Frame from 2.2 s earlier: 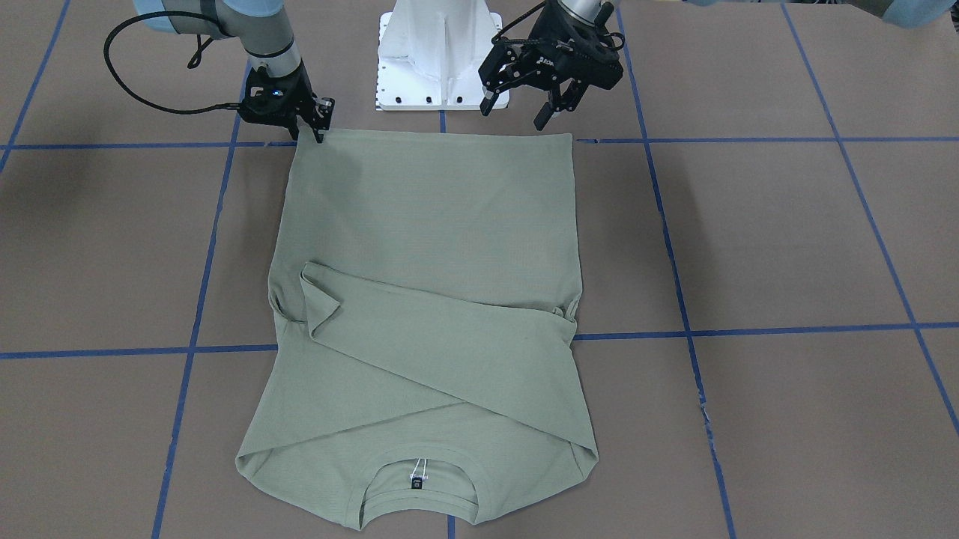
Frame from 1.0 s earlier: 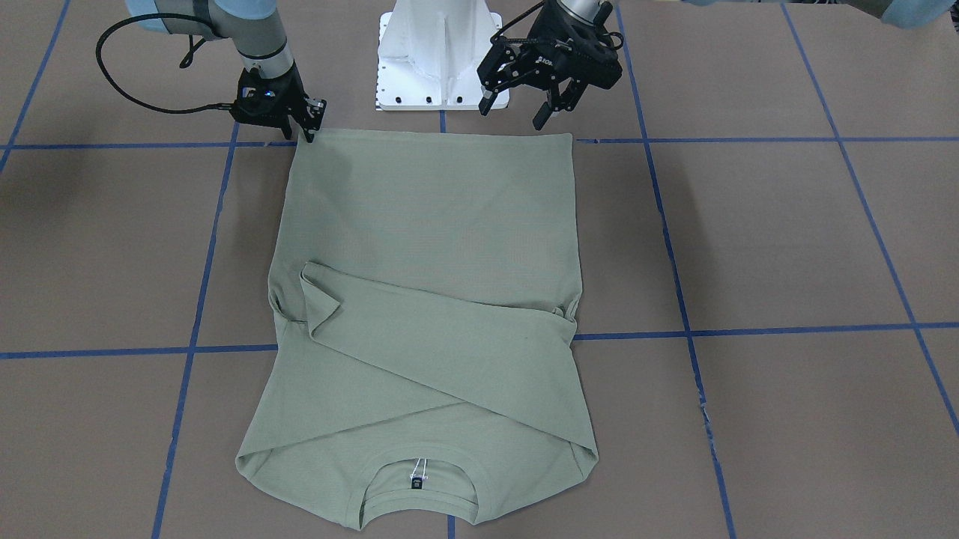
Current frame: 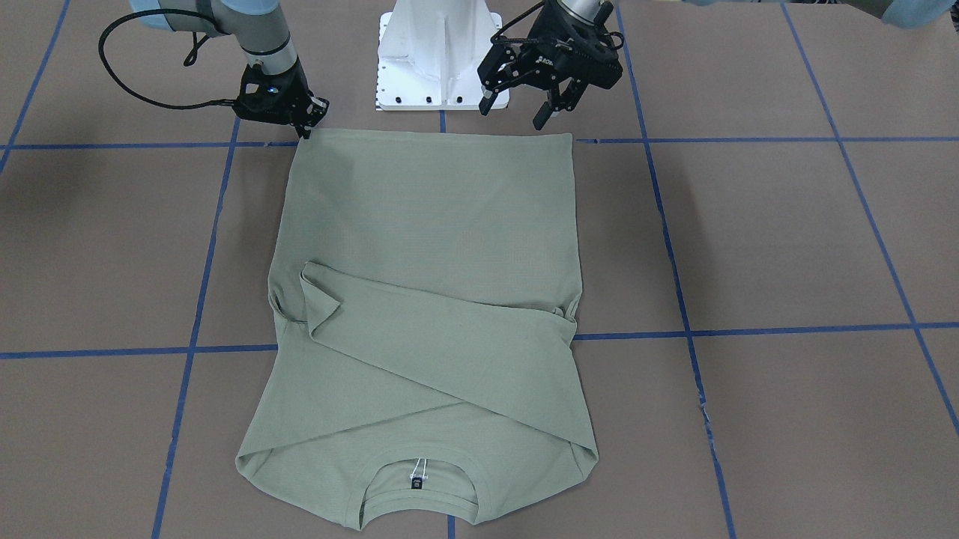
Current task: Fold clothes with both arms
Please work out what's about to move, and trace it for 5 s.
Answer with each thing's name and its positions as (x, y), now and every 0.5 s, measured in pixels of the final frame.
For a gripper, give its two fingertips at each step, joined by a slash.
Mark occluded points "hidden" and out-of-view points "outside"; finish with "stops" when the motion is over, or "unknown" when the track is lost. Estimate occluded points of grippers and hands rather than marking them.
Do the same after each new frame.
sage green shirt: (424, 329) (424, 329) (424, 329) (424, 329) (424, 329) (424, 329) (424, 329) (424, 329) (424, 327) (425, 297) (427, 249)
robot's left gripper: (532, 129)/(483, 115) (537, 129)/(489, 118) (553, 116)/(511, 117) (575, 128)/(534, 135) (583, 141)/(545, 150) (579, 144)/(549, 151) (571, 145)/(552, 150) (562, 146)/(557, 147) (562, 128)/(561, 128) (567, 85)/(565, 85) (562, 40)/(560, 40)
robot's right gripper: (307, 137)/(305, 137) (315, 122)/(314, 122) (316, 121)/(314, 121) (315, 125)/(313, 125) (314, 127)/(313, 127) (313, 129)/(311, 128) (311, 130)/(310, 129) (308, 130)/(307, 130) (305, 124)/(303, 123) (294, 91)/(292, 91) (280, 47)/(279, 47)

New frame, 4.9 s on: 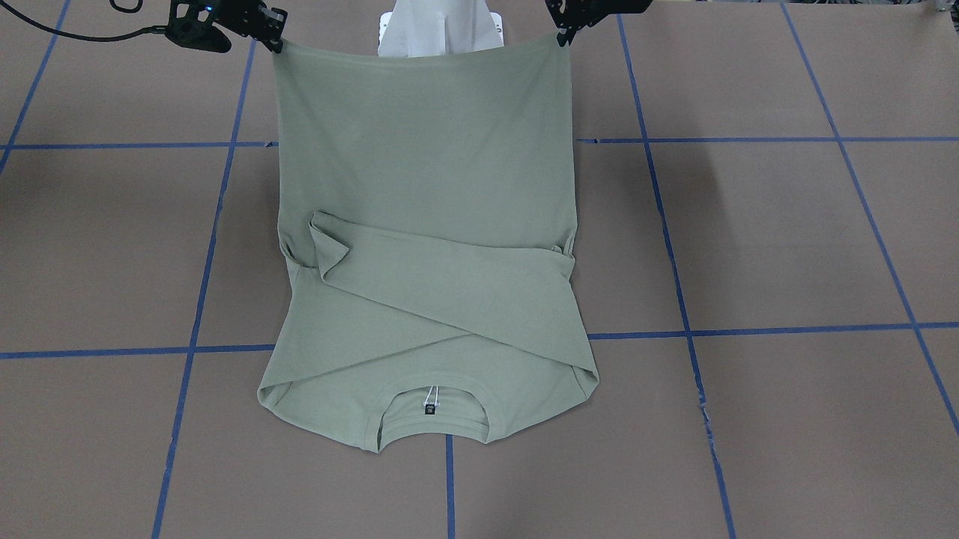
sage green shirt: (427, 249) (428, 254) (429, 265) (429, 285) (431, 301) (431, 313) (431, 317) stops
robot's left gripper: (562, 45)/(560, 45) (553, 28)/(551, 28) (571, 79)/(569, 79) (589, 136)/(587, 136) (605, 173)/(603, 173) (618, 208)/(616, 209) (623, 270)/(620, 271) (625, 326)/(623, 327) (614, 346)/(612, 347) (609, 371)/(607, 372) (618, 366)/(596, 377)
robot's right gripper: (281, 51)/(280, 51) (275, 54)/(273, 53) (268, 104)/(266, 104) (254, 151)/(253, 151) (250, 202)/(248, 202) (245, 252)/(243, 251) (245, 303)/(244, 303) (242, 338)/(241, 337) (256, 362)/(254, 361) (264, 368)/(263, 367) (277, 376)/(255, 366)

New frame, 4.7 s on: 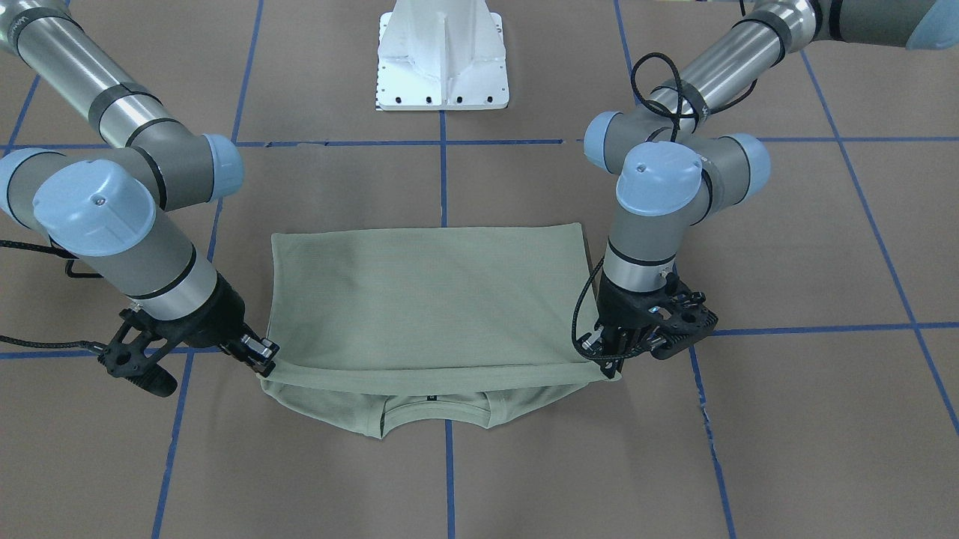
sage green shirt: (432, 322) (432, 322) (433, 322) (433, 322) (433, 322) (432, 322) (415, 305) (384, 272) (359, 244) (346, 226) (342, 220)
robot's left gripper: (610, 373)/(607, 374) (624, 359)/(589, 374) (631, 328)/(579, 346) (630, 318)/(578, 335) (633, 317)/(581, 333) (633, 317)/(581, 333) (632, 316)/(580, 332) (632, 313)/(580, 329) (637, 309)/(586, 325) (631, 302)/(580, 316) (576, 261)/(527, 270)
robot's right gripper: (266, 369)/(264, 368) (280, 374)/(247, 362) (285, 314)/(238, 303) (294, 255)/(248, 248) (307, 253)/(271, 249) (285, 250)/(284, 250) (272, 231)/(271, 231) (267, 173)/(266, 173) (253, 114)/(252, 114) (256, 86)/(245, 86) (273, 97)/(230, 99)

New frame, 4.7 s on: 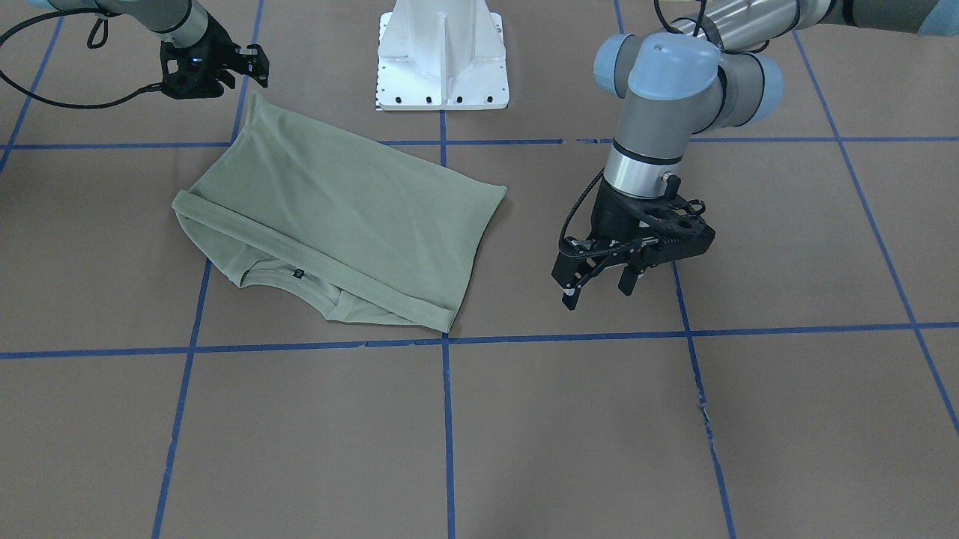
sage green shirt: (342, 220) (342, 220) (342, 220) (342, 220) (342, 220) (346, 225) (352, 232) (396, 261) (420, 292) (426, 309) (427, 321)
robot's left gripper: (622, 296)/(571, 309) (547, 235)/(501, 246) (506, 188)/(468, 203) (507, 186)/(473, 201) (499, 194)/(480, 202) (491, 200)/(490, 201) (520, 240)/(519, 241) (552, 295)/(550, 296) (563, 365)/(562, 366) (526, 419)/(524, 420) (517, 456)/(515, 457)
robot's right gripper: (264, 84)/(241, 85) (269, 109)/(223, 112) (251, 134)/(205, 136) (253, 139)/(207, 141) (250, 141)/(205, 143) (248, 142)/(203, 144) (238, 146)/(193, 148) (240, 150)/(195, 153) (241, 155)/(195, 157) stops

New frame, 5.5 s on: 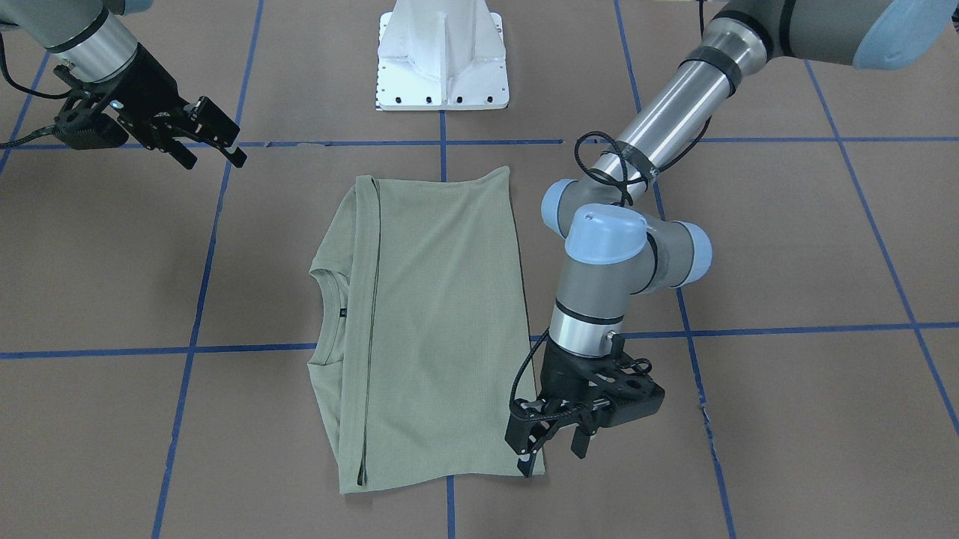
robot's left gripper: (562, 462)/(523, 475) (603, 400)/(550, 414) (626, 306)/(573, 312) (635, 281)/(582, 285) (634, 280)/(581, 284) stops
robot's right gripper: (241, 162)/(196, 164) (266, 177)/(216, 179) (344, 185)/(289, 185) (387, 193)/(334, 194) (391, 190)/(340, 193) (386, 193)/(337, 196) (377, 195)/(329, 197) (350, 204)/(300, 206) (310, 201)/(256, 205) (348, 227)/(292, 233) (387, 253)/(332, 262)

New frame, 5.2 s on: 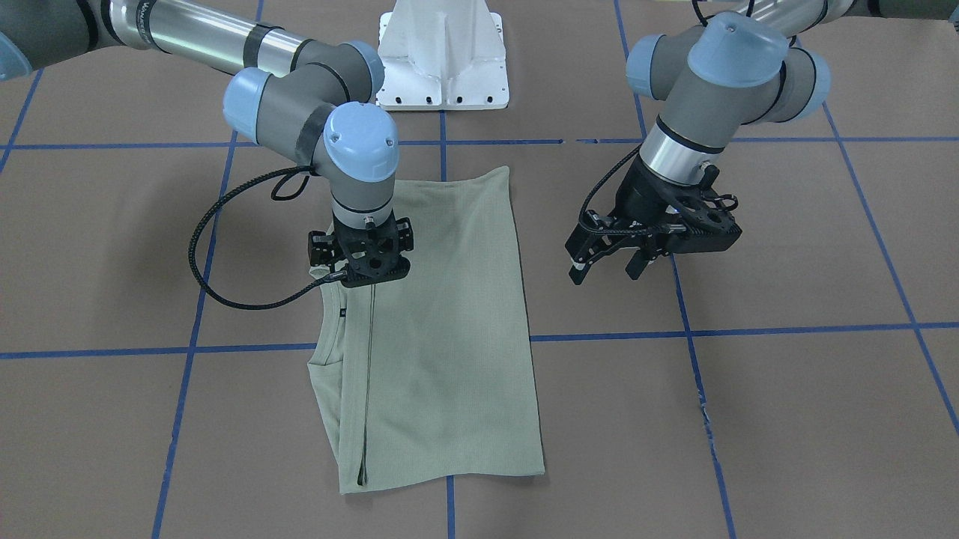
robot's left gripper: (627, 278)/(575, 282) (626, 278)/(574, 281) (625, 278)/(573, 281) (624, 276)/(571, 279) (620, 274)/(567, 276) (613, 265)/(560, 267) (611, 257)/(558, 256) (611, 247)/(556, 243) (611, 244)/(556, 239) (607, 238)/(552, 231) (603, 233)/(548, 225)
robot's right gripper: (389, 260)/(334, 269) (378, 258)/(327, 267) (374, 254)/(323, 263) (363, 254)/(312, 262) (323, 259)/(269, 267) (304, 254)/(248, 265) (349, 280)/(291, 292) (365, 323)/(309, 337) (360, 344)/(303, 357) (346, 352)/(289, 364) (318, 363)/(259, 374)

